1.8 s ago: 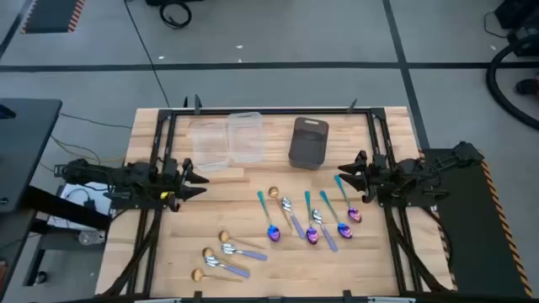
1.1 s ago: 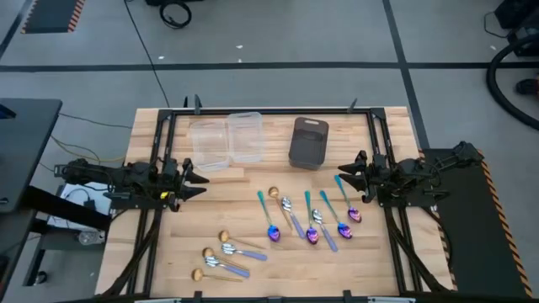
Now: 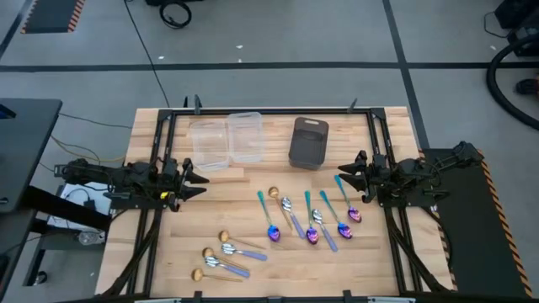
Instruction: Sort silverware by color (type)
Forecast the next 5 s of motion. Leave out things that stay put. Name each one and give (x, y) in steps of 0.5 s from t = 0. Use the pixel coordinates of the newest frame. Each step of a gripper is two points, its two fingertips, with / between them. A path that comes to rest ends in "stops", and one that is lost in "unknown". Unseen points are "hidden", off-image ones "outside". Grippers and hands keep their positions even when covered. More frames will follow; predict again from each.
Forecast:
robot's left gripper: (208, 181)/(206, 189) (203, 173)/(200, 181) (204, 169)/(202, 178) (205, 154)/(206, 161) (220, 173)/(220, 181) (225, 174)/(226, 186) (233, 170)/(236, 180) (232, 155)/(236, 165) stops
robot's right gripper: (338, 174)/(337, 167) (339, 168)/(339, 162) (345, 150)/(345, 146) (329, 150)/(331, 145) (299, 175)/(302, 168) (286, 194)/(290, 185) (293, 200)/(299, 190) (327, 202)/(334, 193) (341, 203)/(348, 197) (345, 204)/(351, 199) (344, 203)/(346, 202)

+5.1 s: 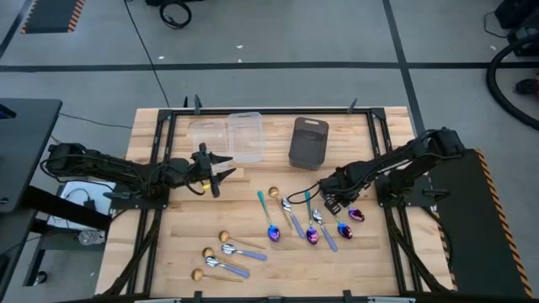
iridescent spoon with teal handle: (346, 199) (339, 194) (329, 174) (319, 154) (309, 135) (309, 137) (310, 141) (309, 145) stops
robot's right gripper: (344, 202)/(345, 202) (339, 199)/(339, 199) (321, 190)/(322, 190) (306, 156)/(306, 156) (308, 137)/(309, 136) (307, 140)/(308, 140) (310, 146)/(311, 145) (309, 148)/(312, 147) (305, 147)/(311, 144) (303, 155)/(308, 151) (312, 177)/(317, 172)

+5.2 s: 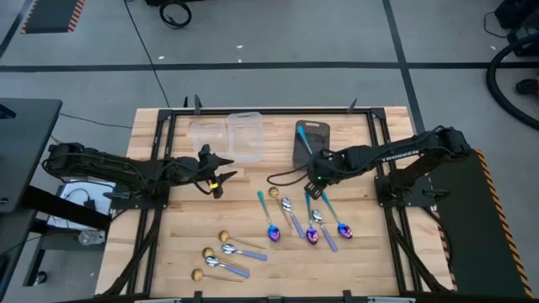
iridescent spoon with teal handle: (337, 216) (337, 216) (337, 216) (337, 216) (337, 216) (337, 215) (336, 214) (336, 213) (334, 210) (327, 203) (321, 192)
robot's right gripper: (313, 183)/(317, 178) (316, 195)/(322, 190) (323, 206)/(329, 199) (331, 210)/(337, 204) (332, 217)/(338, 211) (334, 219)/(339, 215) (334, 218)/(336, 216) (335, 215)/(336, 215) (335, 212)/(335, 212) (326, 201)/(326, 201) (319, 193)/(319, 192)

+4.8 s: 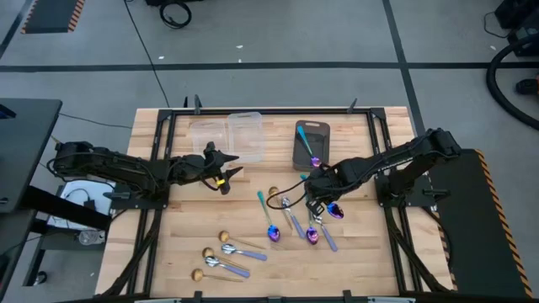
iridescent spoon with teal handle: (323, 199) (319, 181) (315, 165) (311, 150) (307, 135) (307, 143) (311, 147) (313, 151) stops
robot's left gripper: (239, 157)/(243, 167) (239, 158)/(243, 167) (239, 158)/(243, 167) (239, 158)/(243, 167) (239, 158)/(243, 167) (239, 158)/(242, 168) (239, 158)/(243, 168) (239, 159)/(243, 168) (237, 182)/(238, 192) (231, 200)/(232, 211) (231, 226)/(230, 237)
robot's right gripper: (322, 198)/(322, 198) (315, 181)/(316, 180) (311, 166)/(311, 166) (308, 144)/(309, 144) (305, 136)/(305, 136) (305, 144)/(305, 144) (311, 149)/(311, 149) (311, 154)/(312, 153) (306, 153)/(311, 149) (292, 167)/(296, 161) (286, 197)/(288, 189)

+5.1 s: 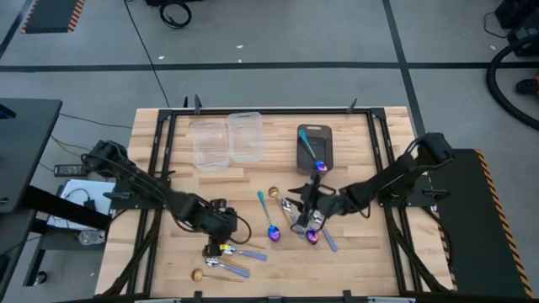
silver spoon with lavender handle: (243, 252) (243, 252) (243, 252) (243, 252) (243, 252) (243, 252) (242, 251) (241, 249) (240, 247) (237, 239) (236, 221)
robot's left gripper: (228, 229)/(228, 240) (234, 238)/(234, 250) (241, 243)/(242, 255) (239, 244)/(240, 254) (241, 244)/(242, 256) (245, 246)/(246, 257) (244, 248)/(244, 259) (243, 252)/(243, 255) (239, 247)/(239, 250) (237, 239)/(237, 242) (238, 220)/(239, 223)

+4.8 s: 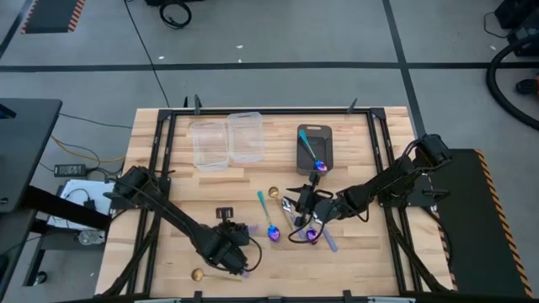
silver spoon with lavender handle: (235, 230) (237, 208) (233, 190) (225, 174) (222, 163) (219, 157) (215, 147) (211, 145) (211, 149) stops
robot's left gripper: (236, 228)/(236, 230) (237, 205)/(238, 208) (236, 187)/(237, 189) (226, 172)/(227, 175) (224, 161)/(225, 163) (220, 155)/(222, 157) (218, 144)/(220, 146) (211, 142)/(212, 143) (207, 148)/(211, 150) (211, 141)/(218, 147) (228, 157)/(232, 166)

